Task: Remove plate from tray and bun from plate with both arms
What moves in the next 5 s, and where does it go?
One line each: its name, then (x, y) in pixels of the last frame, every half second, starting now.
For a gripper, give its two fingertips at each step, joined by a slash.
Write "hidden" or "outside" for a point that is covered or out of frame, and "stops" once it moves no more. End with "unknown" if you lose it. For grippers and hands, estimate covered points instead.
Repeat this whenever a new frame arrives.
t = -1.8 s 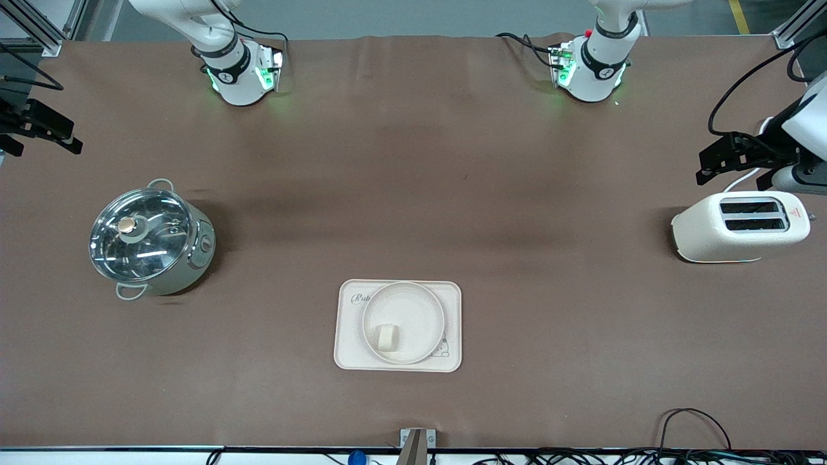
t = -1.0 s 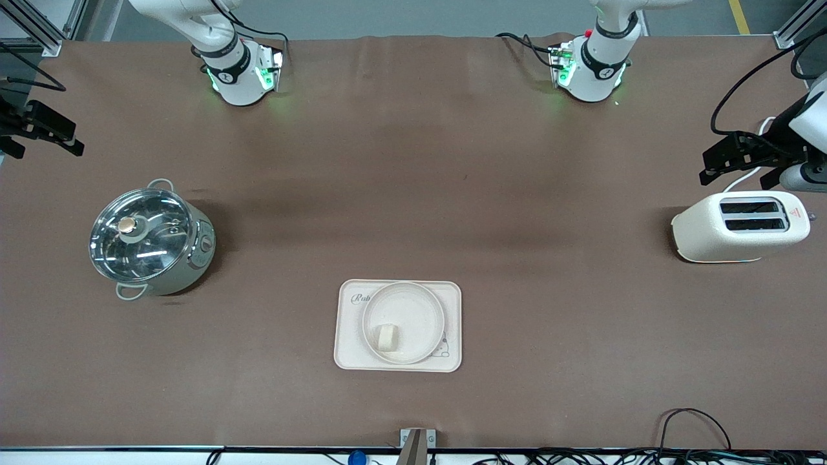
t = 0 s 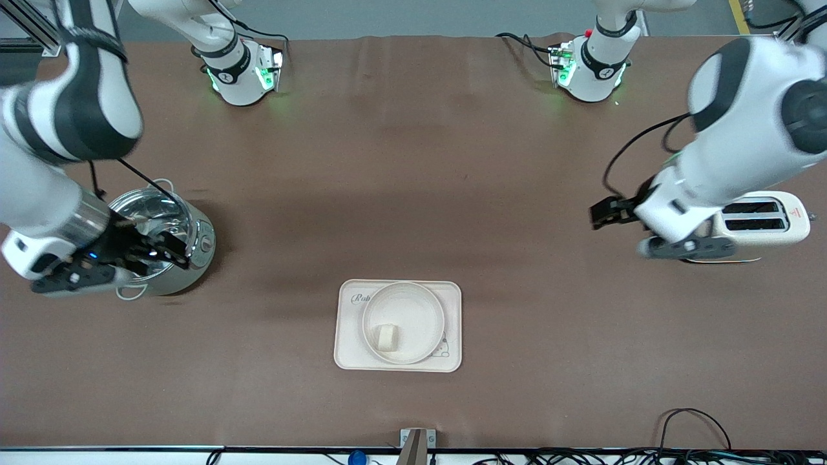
round cream plate: (403, 323) (403, 323) (403, 323) (403, 323) (403, 323) (403, 323) (403, 323) (406, 321) (417, 315) (427, 305) (430, 255)
small pale bun: (386, 337) (386, 337) (386, 337) (386, 337) (386, 337) (386, 337) (386, 337) (389, 336) (401, 332) (413, 323) (416, 273)
robot's left gripper: (597, 225)/(645, 226) (548, 263)/(590, 261) (546, 271)/(588, 267) (534, 268)/(575, 264) (538, 271)/(579, 266) (537, 271)/(577, 266) (537, 271)/(577, 266) (537, 271)/(577, 266) (537, 272)/(577, 266) (537, 271)/(577, 265) (524, 250)/(565, 241)
robot's right gripper: (145, 270)/(183, 264) (206, 300)/(239, 296) (244, 311)/(273, 310) (315, 329)/(342, 328) (345, 327)/(367, 326) (354, 323)/(372, 322) (361, 320)/(372, 320) (366, 321)/(369, 320) (370, 322)/(372, 322) (391, 309)/(393, 309) (399, 259)/(401, 259)

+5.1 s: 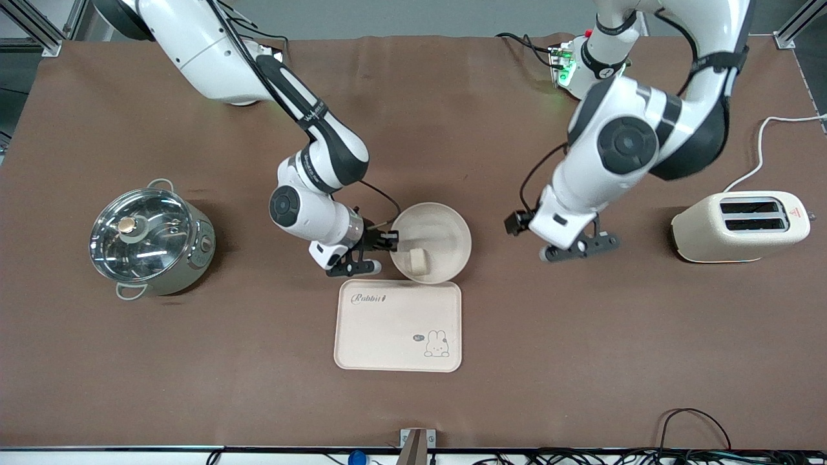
round cream plate: (430, 243) (411, 233) stops
small pale bun: (417, 261) (401, 250) (401, 252) (401, 252) (401, 252) (401, 252) (404, 256) hidden (611, 280) (601, 286) (587, 306)
robot's left gripper: (516, 234)/(557, 225) (475, 217)/(513, 208) (448, 236)/(486, 232) (406, 244)/(440, 242) (384, 254)/(415, 249) (382, 257)/(407, 252) (394, 257)/(400, 256) (500, 268)/(504, 268) (620, 281)/(623, 281) (594, 282)/(618, 284) (614, 281)/(656, 283)
robot's right gripper: (394, 249)/(395, 249) (375, 239)/(377, 239) (364, 246)/(378, 244) (315, 262)/(345, 259) (177, 259)/(212, 256) (74, 217)/(120, 214) (40, 197)/(91, 195) (38, 194)/(89, 192) (30, 187)/(82, 185) (25, 185)/(77, 183) (23, 180)/(76, 178)

